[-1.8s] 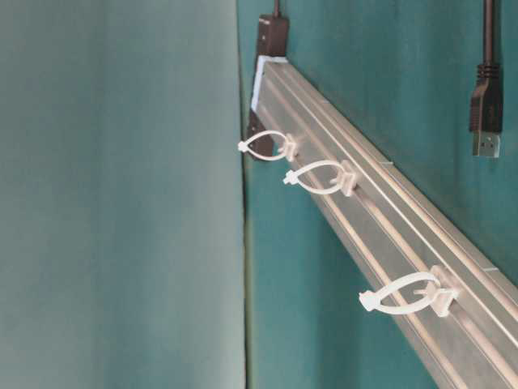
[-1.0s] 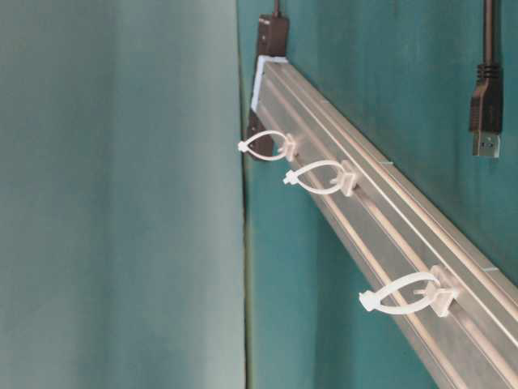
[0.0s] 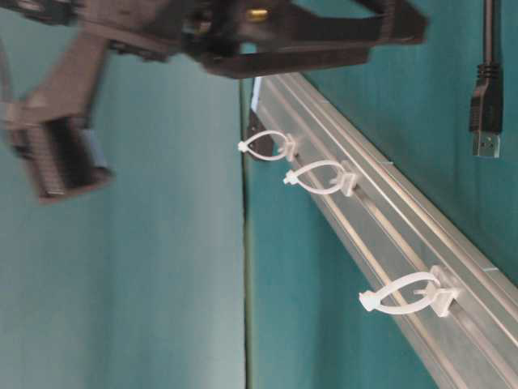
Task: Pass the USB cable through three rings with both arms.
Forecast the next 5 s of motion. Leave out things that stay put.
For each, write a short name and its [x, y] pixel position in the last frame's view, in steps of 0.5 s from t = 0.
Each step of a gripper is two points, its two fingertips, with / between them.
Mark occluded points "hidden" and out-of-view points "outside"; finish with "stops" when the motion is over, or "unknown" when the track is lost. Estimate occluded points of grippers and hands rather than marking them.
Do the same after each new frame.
black USB cable: [487, 88] [490, 88] [493, 88] [464, 85] [298, 91] [157, 91] [130, 75] [174, 60] [213, 66] [237, 82] [246, 94]
left gripper: [426, 31]/[369, 55] [463, 33]/[422, 51] [501, 36]/[474, 47] [487, 35]/[470, 45] [319, 48]/[310, 58] [173, 64]/[169, 73] [140, 59]/[137, 67] [181, 50]/[178, 58] [225, 69]/[222, 78] [253, 96]/[250, 105] [264, 114]/[261, 124]

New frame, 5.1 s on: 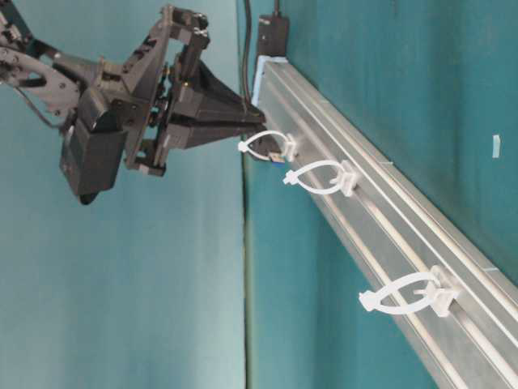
black USB cable: [248, 96] [254, 97] [258, 96] [261, 95] [265, 94] [266, 92] [266, 91] [267, 91] [269, 91] [284, 99] [283, 108]
left gripper: [265, 118]/[263, 127] [268, 121]/[265, 130] [269, 122]/[265, 131] [270, 124]/[265, 132] [270, 126]/[266, 134] [273, 123]/[268, 132] [272, 121]/[267, 131] [273, 122]/[268, 132] [275, 122]/[260, 141] [287, 96]/[265, 129] [253, 102]/[231, 125]
right gripper: outside outside outside outside [282, 168]/[276, 191] [275, 148]/[271, 168] [279, 145]/[272, 159] [279, 151]/[272, 158] [279, 154]/[271, 159] [289, 168]/[282, 173] [287, 182]/[279, 188]

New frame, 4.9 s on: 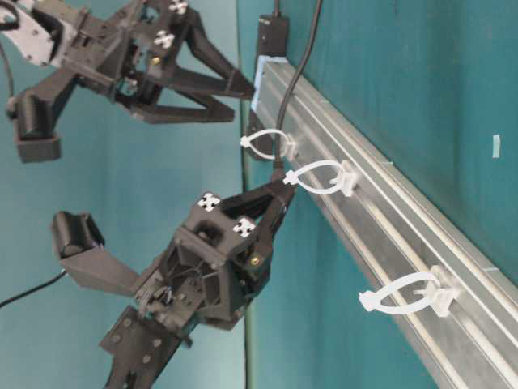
black USB cable: [285, 105] [274, 120] [267, 128] [268, 126] [272, 120] [282, 111] [287, 105] [287, 105] [286, 106] [286, 113] [288, 125]
left gripper: [253, 92]/[234, 116] [249, 145]/[219, 165] [261, 163]/[248, 173] [266, 161]/[258, 170] [273, 155]/[267, 163] [299, 137]/[293, 146] [310, 124]/[304, 134] [314, 126]/[308, 137] [318, 130]/[310, 142] [324, 138]/[316, 150] [331, 151]/[324, 163]
right gripper: [291, 178]/[283, 184] [269, 199]/[262, 204] [256, 197]/[258, 206] [253, 194]/[259, 217] [252, 208]/[261, 242] [200, 337]/[218, 351] outside outside outside outside outside

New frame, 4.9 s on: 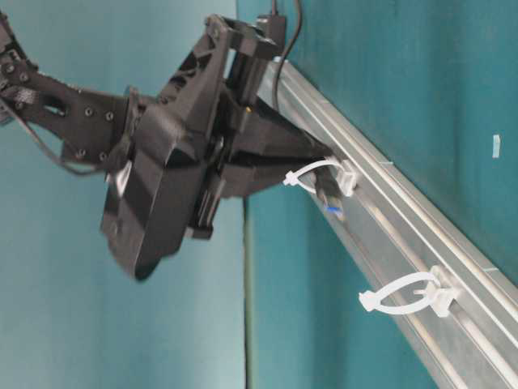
black USB cable: [287, 123] [289, 132] [291, 137] [292, 139] [293, 139] [293, 139] [297, 142] [310, 154] [303, 164] [300, 166] [300, 168]
left gripper: [332, 152]/[325, 163] [329, 151]/[323, 162] [329, 151]/[324, 162] [330, 152]/[326, 163] [331, 152]/[327, 163] [330, 151]/[326, 162] [328, 150]/[321, 163] [311, 148]/[291, 169] [274, 167]/[245, 195] [294, 202]/[272, 222] [311, 217]/[298, 229]
right gripper: outside outside outside [285, 252]/[285, 277] [290, 237]/[290, 259] [299, 212]/[298, 230] [314, 197]/[312, 211] [341, 223]/[340, 233] [324, 239]/[327, 250] [298, 244]/[303, 256] [286, 247]/[291, 259]

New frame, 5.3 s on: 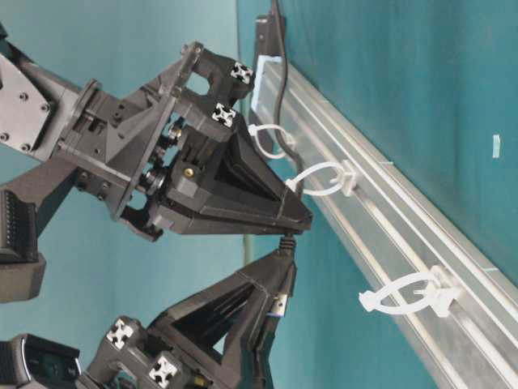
black USB cable: [300, 170] [301, 167] [303, 165] [306, 163] [322, 172] [340, 186] [352, 196] [356, 199] stops
left gripper: [312, 220]/[302, 232] [315, 213]/[309, 223] [342, 209]/[336, 221] [370, 206]/[362, 220] [394, 226]/[384, 241] [410, 254]/[398, 268] [411, 271]/[398, 287] [408, 271]/[397, 289] [408, 268]/[397, 288] stops
right gripper: [287, 250]/[293, 262] [281, 272]/[296, 285] outside outside outside outside outside outside [372, 377]/[384, 387] [409, 362]/[385, 379] [445, 348]/[387, 369]

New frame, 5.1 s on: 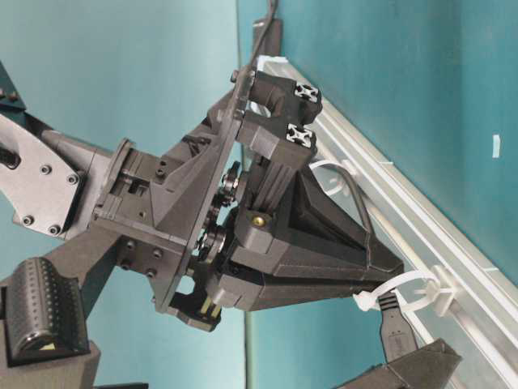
black USB cable: [358, 201] [356, 200] [354, 199] [342, 199] [330, 203] [326, 206] [328, 206] stops
left gripper: [404, 267]/[394, 286] [406, 241]/[373, 281] [407, 217]/[351, 275] [337, 223]/[290, 263] [231, 199]/[198, 225] [172, 174]/[151, 182] [155, 167]/[145, 176] [155, 167]/[145, 176] [148, 165]/[138, 174] [115, 156]/[104, 164] [82, 146]/[69, 154]

